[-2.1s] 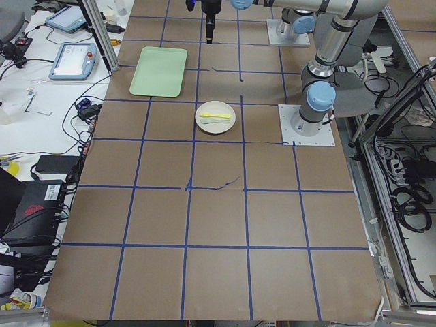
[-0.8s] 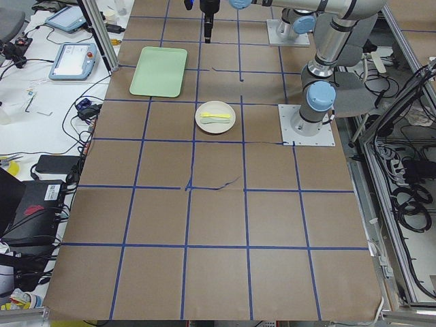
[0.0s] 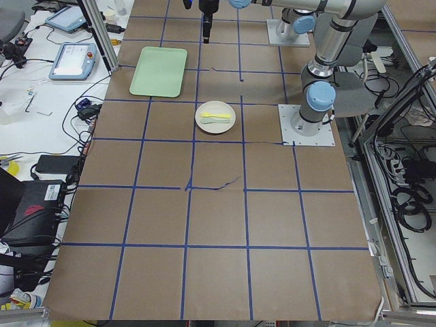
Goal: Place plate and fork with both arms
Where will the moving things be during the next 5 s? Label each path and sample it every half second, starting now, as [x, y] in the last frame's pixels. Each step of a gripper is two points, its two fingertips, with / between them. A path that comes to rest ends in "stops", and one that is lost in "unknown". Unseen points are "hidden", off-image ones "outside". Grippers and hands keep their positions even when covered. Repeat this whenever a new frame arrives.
cream round plate: [215, 117] [215, 117] [215, 117] [215, 117] [215, 117] [206, 106] [190, 88] [175, 73] [168, 73] [161, 73] [157, 74]
robot's left gripper: [206, 44]/[208, 31] [206, 59]/[205, 46] [209, 111]/[208, 98] [220, 136]/[219, 123] [221, 139]/[220, 130] [219, 134]/[218, 132] [200, 110]/[200, 109] [176, 87]/[176, 86] [162, 83]/[162, 82] [159, 88]/[159, 87] [164, 92]/[163, 82]

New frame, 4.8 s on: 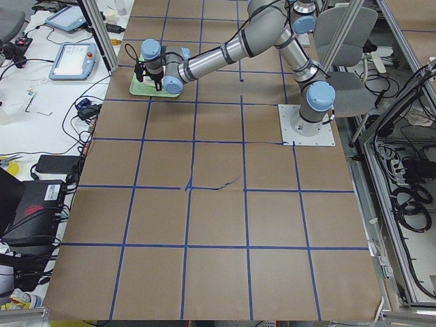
robot's left gripper: [160, 91]/[160, 84] [177, 81]/[175, 67] [201, 56]/[199, 43] [211, 53]/[209, 40] stops
robot's right gripper: outside outside outside [201, 3]/outside [182, 30]/[182, 20] [170, 61]/[171, 51] [168, 71]/[169, 64] [165, 76]/[166, 69] [165, 76]/[166, 72] stops

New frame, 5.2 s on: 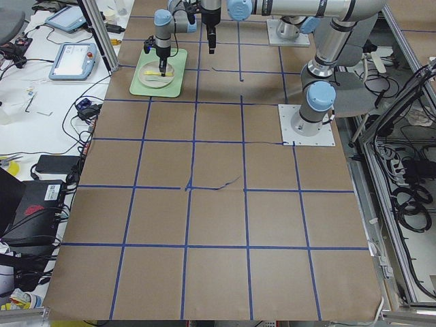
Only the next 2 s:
yellow plastic fork: [158, 74] [161, 67] [164, 61] [166, 57] [166, 57]
robot's right gripper: [165, 77]/[165, 75] [162, 66]/[163, 64] [166, 56]/[167, 53] [170, 58]/[171, 55] [176, 39]/[178, 30]

